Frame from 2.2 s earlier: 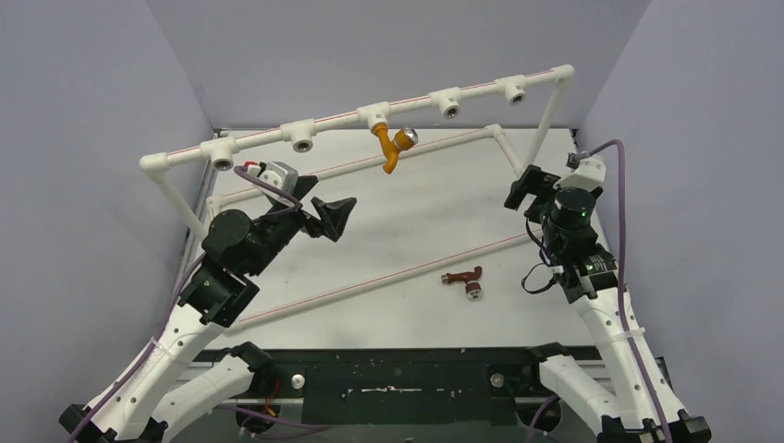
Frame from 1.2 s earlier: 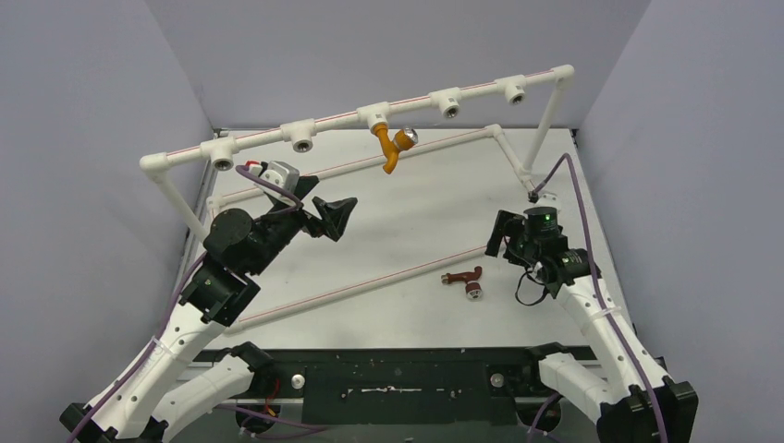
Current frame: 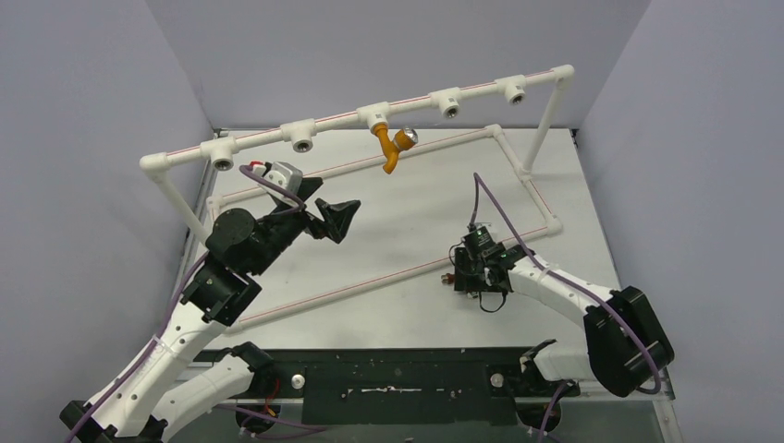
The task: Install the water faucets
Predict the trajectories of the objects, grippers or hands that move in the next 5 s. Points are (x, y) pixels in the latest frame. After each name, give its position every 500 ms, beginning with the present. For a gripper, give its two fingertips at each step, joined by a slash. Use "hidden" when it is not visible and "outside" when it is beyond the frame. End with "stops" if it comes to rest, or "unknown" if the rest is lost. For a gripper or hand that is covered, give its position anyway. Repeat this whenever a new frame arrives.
brown faucet: (466, 281) (456, 283) (429, 272) (398, 272) (376, 272) (371, 270) (369, 269) (367, 269) (365, 267) (363, 271) (362, 280)
robot's left gripper: (325, 179)/(360, 200) (329, 198)/(361, 217) (326, 232)/(356, 244) (341, 271)/(365, 273) (350, 273)/(365, 270) (355, 271)/(365, 267) (361, 270)/(363, 269) (361, 271)/(364, 270) (348, 264)/(350, 262) (351, 269)/(350, 267) (350, 277)/(348, 275)
robot's right gripper: (460, 283)/(479, 283) (457, 285)/(468, 284) (433, 278)/(443, 274) (397, 281)/(407, 276) (375, 280)/(386, 275) (370, 282)/(380, 277) (367, 279)/(377, 274) (363, 285)/(391, 270) (377, 308)/(394, 269) (392, 301)/(399, 254) (378, 289)/(377, 263)

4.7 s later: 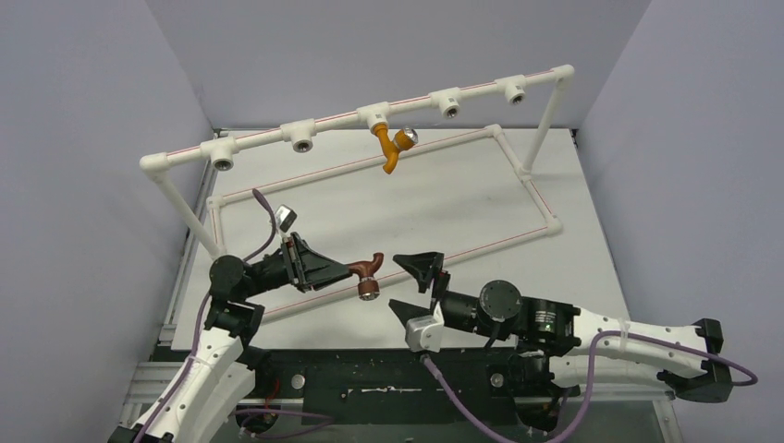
brown faucet: (364, 274) (361, 285) (359, 289) (367, 284) (380, 262) (378, 249) (364, 257) (352, 258) (352, 258) (351, 257) (351, 250)
robot's left gripper: (351, 272)/(350, 270) (349, 281)/(347, 279) (349, 284)/(346, 282) (352, 282)/(340, 281) (346, 256)/(345, 274) (337, 251)/(346, 272) (342, 250)/(347, 273) (346, 255)/(348, 273) stops
robot's right gripper: (389, 300)/(393, 260) (375, 279)/(372, 261) (367, 275)/(367, 273) (381, 274)/(381, 270) (391, 273)/(393, 267) (386, 260)/(387, 254) (371, 277)/(371, 272) (360, 277)/(359, 273) (359, 277)/(359, 273) (366, 280)/(367, 256) (360, 268)/(360, 248)

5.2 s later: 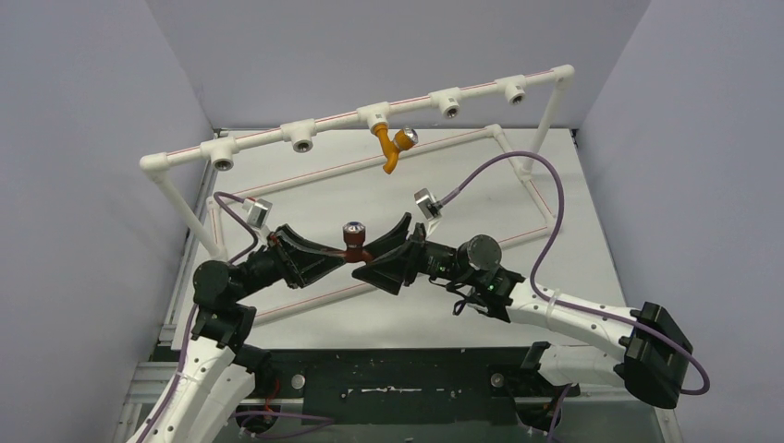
brown faucet: (350, 247) (349, 247) (349, 248) (351, 250) (351, 251) (352, 251) (352, 251) (352, 252) (356, 251) (392, 233) (431, 222)
robot's left gripper: (346, 255)/(346, 258) (345, 254)/(345, 258) (345, 255)/(345, 259) (347, 257)/(347, 261) (347, 257)/(347, 261) (347, 257)/(347, 260) (348, 256)/(347, 260) (347, 257)/(347, 261) (347, 249)/(348, 260) (335, 204)/(348, 217) (356, 128)/(372, 136)
robot's right gripper: (352, 271)/(354, 253) (352, 265)/(354, 251) (353, 259)/(354, 253) (356, 260)/(357, 255) (358, 265)/(360, 254) (360, 269)/(363, 256) (359, 266)/(362, 256) (357, 262)/(358, 260) (360, 264)/(361, 260) (401, 242)/(403, 237) (439, 237)/(443, 233)

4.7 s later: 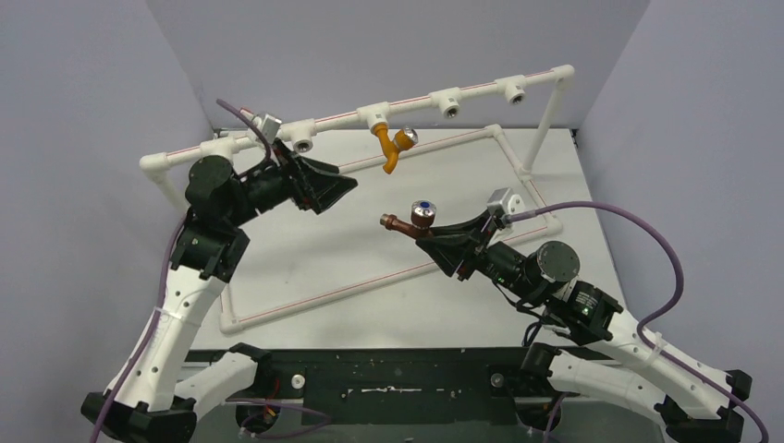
brown faucet: (413, 223) (446, 222) (458, 226) (466, 227) (472, 223) (476, 216) (478, 208) (482, 203) (485, 195) (485, 193) (490, 184)
white pipe frame: (363, 193) (363, 193) (364, 192) (363, 193) (357, 198) (342, 209) (327, 223) stops
orange faucet: (393, 146) (393, 146) (394, 145) (393, 147) (388, 152) (371, 168) (352, 186) stops
robot's left gripper: (341, 168)/(356, 179) (369, 123)/(387, 126) (377, 128)/(398, 120) (381, 133)/(397, 121) (391, 129)/(398, 123) (361, 153)/(368, 147) (339, 170)/(350, 162) (313, 143)/(338, 137) (288, 116)/(324, 115) (245, 119)/(279, 111) (237, 129)/(270, 118)
robot's right gripper: (420, 237)/(424, 232) (453, 236)/(457, 232) (462, 240)/(466, 236) (467, 243)/(471, 239) (473, 242)/(477, 239) (476, 228)/(481, 225) (478, 220)/(484, 218) (481, 216)/(487, 215) (484, 208)/(490, 206) (482, 205)/(489, 204) (488, 198)/(495, 196)

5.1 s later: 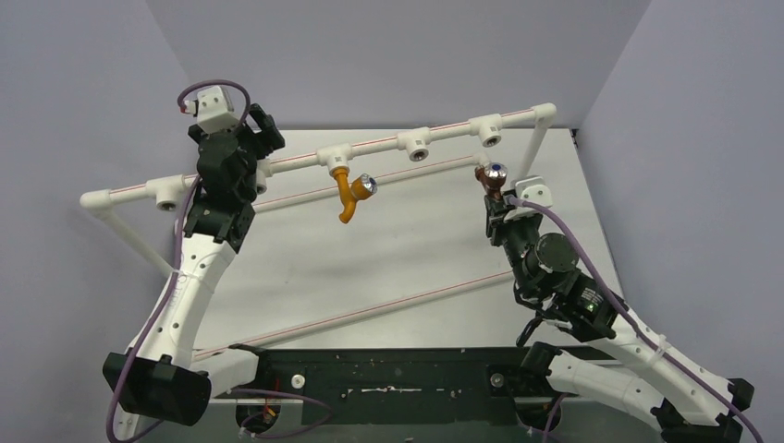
brown faucet: (491, 181) (515, 167) (520, 156) (518, 159) stops
robot's right gripper: (493, 194)/(499, 192) (515, 182)/(522, 180) (522, 166)/(529, 165) (519, 171)/(525, 170) (510, 176)/(516, 174) (514, 172)/(520, 170) (512, 170)/(518, 168) (510, 169)/(515, 168) stops

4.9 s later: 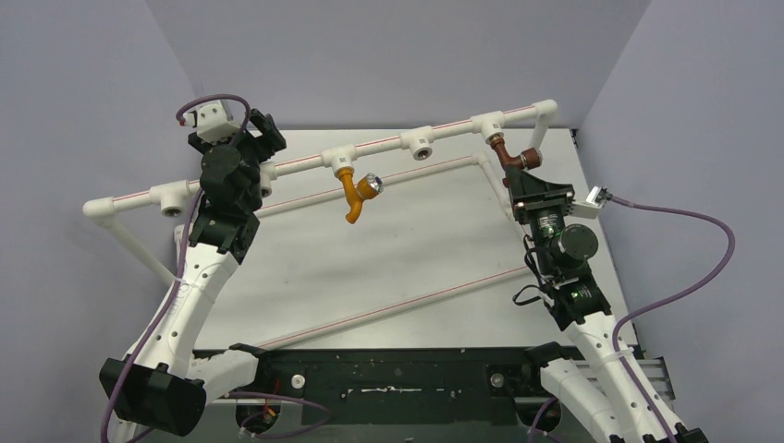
robot's right gripper: (510, 165)/(510, 168) (509, 163)/(507, 166) (509, 162)/(506, 165) (512, 159)/(502, 172) (519, 163)/(506, 186) (528, 175)/(541, 192) (511, 185)/(552, 177) (496, 188)/(538, 163) (497, 172)/(527, 146) (506, 151)/(512, 146) (502, 153)/(510, 149)

